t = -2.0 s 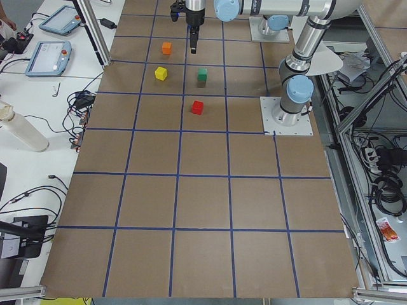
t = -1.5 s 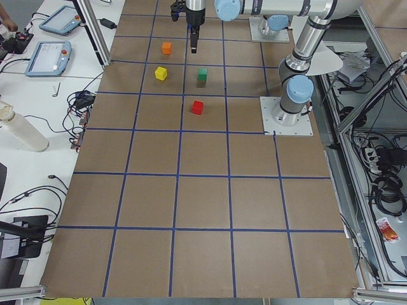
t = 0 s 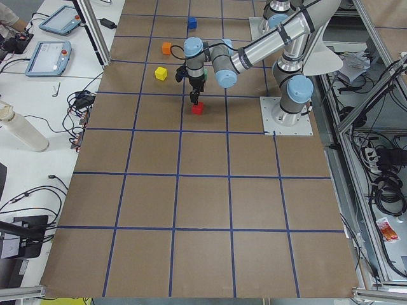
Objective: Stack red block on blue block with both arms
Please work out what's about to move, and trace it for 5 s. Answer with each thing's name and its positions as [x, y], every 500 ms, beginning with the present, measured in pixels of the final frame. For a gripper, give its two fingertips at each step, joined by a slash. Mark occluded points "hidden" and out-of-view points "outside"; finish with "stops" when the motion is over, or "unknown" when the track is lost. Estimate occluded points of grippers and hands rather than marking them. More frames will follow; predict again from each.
red block: [198, 107] [198, 107] [195, 106] [190, 89] [184, 63] [183, 56] [184, 58] stops
robot's left gripper: [197, 105]/[202, 93] [195, 111]/[201, 99] [194, 112]/[197, 105] [184, 95]/[186, 89] [177, 63]/[178, 56] [185, 60]/[186, 54] [184, 65]/[186, 57] [179, 58]/[181, 48] [178, 56]/[181, 44] [190, 52]/[193, 39] [190, 53]/[192, 41]
robot's right gripper: outside outside outside outside outside outside outside outside outside [189, 7]/outside [183, 19]/[183, 11]

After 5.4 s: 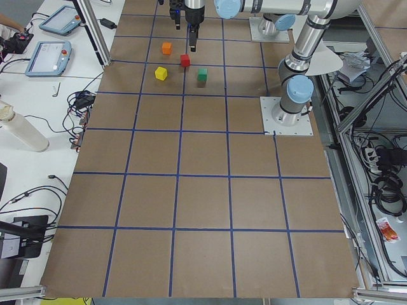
red block: [185, 60] [185, 60] [185, 60] [185, 60] [185, 60] [184, 59] [182, 51] [179, 28] hidden hidden hidden
robot's right gripper: [179, 30]/[179, 21] [177, 46]/[176, 37] [180, 56]/[179, 47] [185, 62]/[184, 52] [186, 64]/[185, 54] [186, 64]/[185, 58] [183, 56]/[183, 50] [179, 32]/[179, 27] [176, 11]/[176, 6] [180, 5]/[180, 1] [185, 12]/[185, 7]

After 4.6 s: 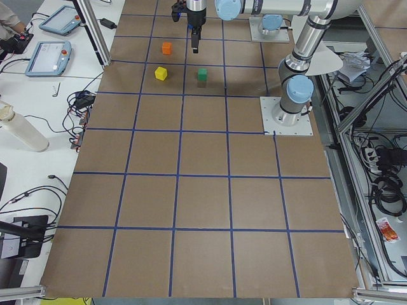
robot's right gripper: [181, 6]/[181, 1] [186, 13]/[185, 8] [187, 17]/[186, 12] [189, 19]/[188, 14] [190, 18]/[189, 14] [191, 18]/[190, 13] [191, 19]/[190, 14] [192, 18]/[190, 11] [188, 6]/outside outside [182, 1]/outside

